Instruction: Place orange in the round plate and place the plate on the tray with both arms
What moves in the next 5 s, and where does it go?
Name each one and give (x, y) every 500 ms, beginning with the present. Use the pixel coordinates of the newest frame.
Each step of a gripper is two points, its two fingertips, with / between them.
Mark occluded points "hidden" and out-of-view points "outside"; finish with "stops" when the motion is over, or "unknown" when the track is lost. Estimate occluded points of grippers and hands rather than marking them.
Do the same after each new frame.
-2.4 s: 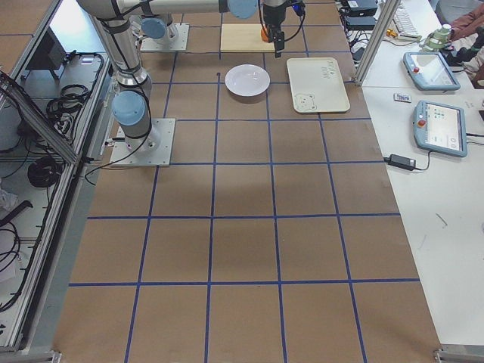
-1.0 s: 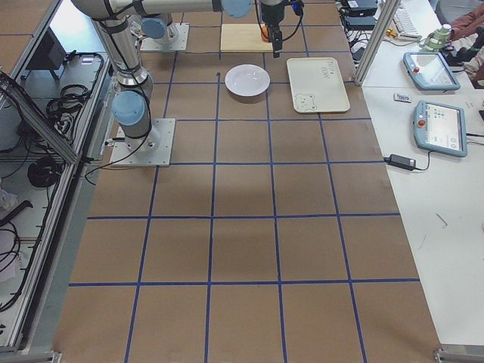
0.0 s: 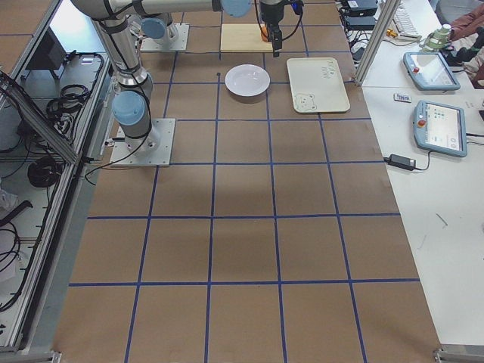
orange: (266, 34) (266, 34) (266, 34) (266, 34) (266, 34) (264, 35) (259, 37) (254, 42) (247, 63) (245, 75) (245, 78)
robot's left gripper: outside outside outside/(262, 11) (264, 16)/(265, 27) (268, 27)/(269, 38) (267, 33)/(267, 40) (263, 31)/(264, 37) (255, 42)/(257, 50) (248, 62)/(251, 71) (246, 75)/(250, 83) (256, 59)/(262, 68)
robot's right gripper: (271, 43)/(276, 57) (271, 43)/(276, 57) (271, 43)/(276, 57) (271, 43)/(276, 57) (271, 43)/(277, 57) (273, 45)/(279, 59) (274, 42)/(280, 56) (271, 40)/(276, 54) (282, 38)/(287, 54) (284, 44)/(288, 60) (276, 55)/(278, 73)

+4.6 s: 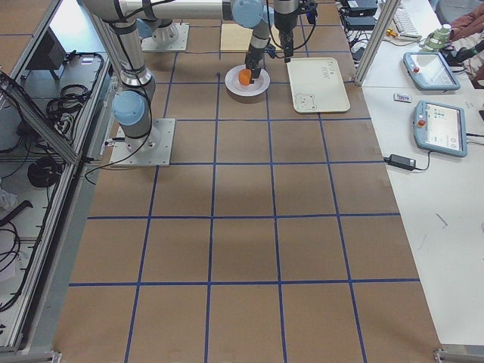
white round plate: (247, 80) (247, 80) (247, 80) (247, 80) (247, 80) (247, 80) (247, 80) (249, 79) (254, 77) (262, 75) (283, 72)
robot's left gripper: (246, 74)/(251, 83) (257, 54)/(264, 64) (264, 19)/(268, 28) outside/(265, 3) outside outside outside stops
robot's right gripper: (284, 45)/(287, 62) (274, 56)/(275, 75) (255, 65)/(255, 84) (247, 72)/(245, 91) (251, 80)/(247, 97) (250, 79)/(246, 96) (248, 82)/(244, 98) (246, 83)/(243, 98) (246, 89)/(245, 92) (256, 87)/(255, 88) (271, 83)/(271, 84)

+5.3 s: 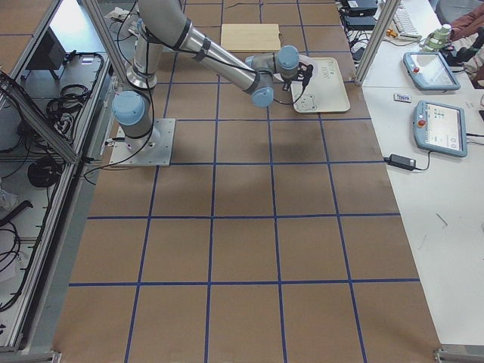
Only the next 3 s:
white round plate: (295, 70) (310, 76) (316, 78) stops
robot's right gripper: (290, 81)/(289, 82) (310, 88)/(309, 90) (314, 89)/(312, 94) (320, 82)/(316, 98) (313, 82)/(313, 99) (291, 69)/(292, 84) (276, 59)/(279, 74)

